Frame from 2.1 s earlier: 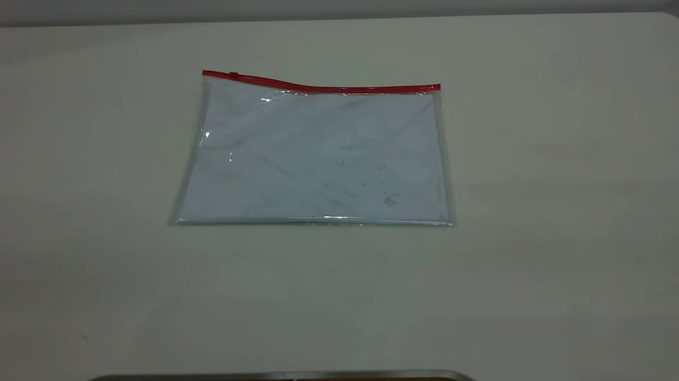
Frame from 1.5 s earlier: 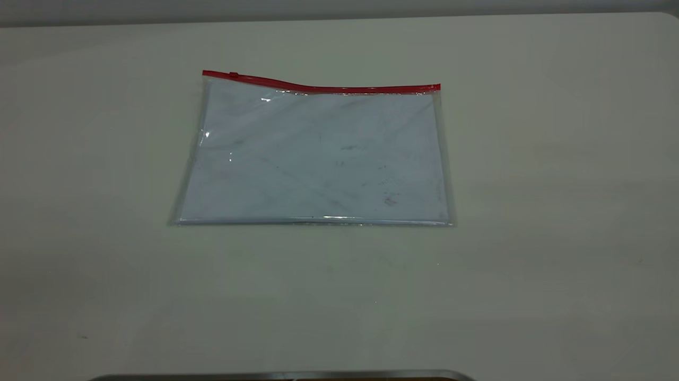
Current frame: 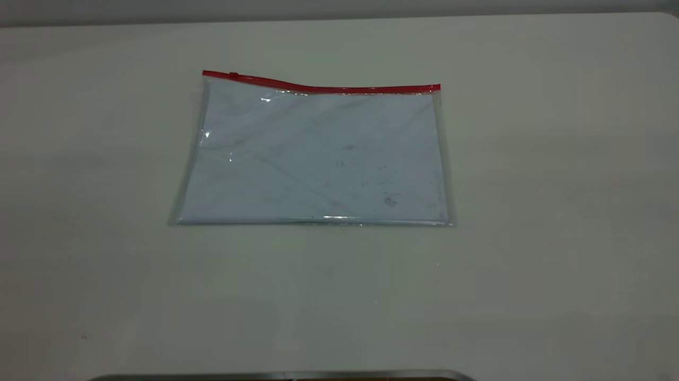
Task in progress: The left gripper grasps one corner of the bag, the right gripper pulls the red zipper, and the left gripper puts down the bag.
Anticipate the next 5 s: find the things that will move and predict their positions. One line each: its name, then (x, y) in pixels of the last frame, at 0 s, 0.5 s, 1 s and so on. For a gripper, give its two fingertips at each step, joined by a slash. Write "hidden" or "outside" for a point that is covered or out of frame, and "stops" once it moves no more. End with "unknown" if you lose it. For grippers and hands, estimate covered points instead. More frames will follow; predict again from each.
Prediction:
clear plastic bag with red zipper: (317, 153) (317, 153) (317, 153) (317, 153) (318, 153) (319, 153) (320, 152) (331, 155) (342, 160) (346, 165) (346, 165)
robot's left gripper: outside outside (48, 40)/(98, 44) (160, 65)/(193, 64) (200, 92)/(228, 88) (230, 96)/(253, 89) (244, 93)/(246, 93) (258, 90)/(258, 91) (276, 79)/(276, 81) (281, 81)/(281, 83) (281, 81)/(281, 83)
robot's right gripper: outside outside outside (422, 9)/(453, 10) (418, 11)/(448, 12) (417, 11)/(447, 12) outside (328, 10)/(344, 8) (279, 61)/(295, 54) (276, 48)/(295, 42) (273, 52)/(294, 48)

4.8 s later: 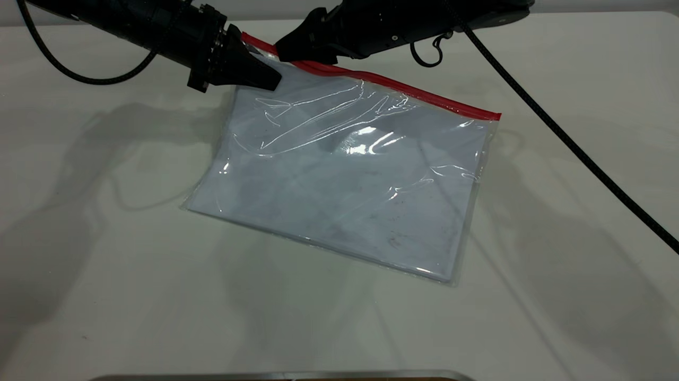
clear plastic bag with red zipper: (346, 165) (346, 165) (346, 165) (343, 163) (329, 154) (312, 138) (293, 121) (282, 111) (277, 108) (273, 105) (305, 131)
robot's left gripper: (281, 81)/(281, 83) (281, 81)/(281, 83) (281, 81)/(281, 83) (282, 81)/(282, 83) (274, 63)/(274, 65) (263, 36)/(263, 37) (253, 10)/(253, 12) outside outside outside (281, 21)/(289, 21)
robot's right gripper: (276, 51)/(297, 47) (269, 54)/(290, 49) (271, 54)/(282, 52) (275, 54)/(276, 53) (283, 48)/(285, 48) (308, 44)/(309, 44) (334, 59)/(335, 58) (381, 69)/(382, 69) (422, 87)/(423, 86) (414, 27)/(428, 23) outside

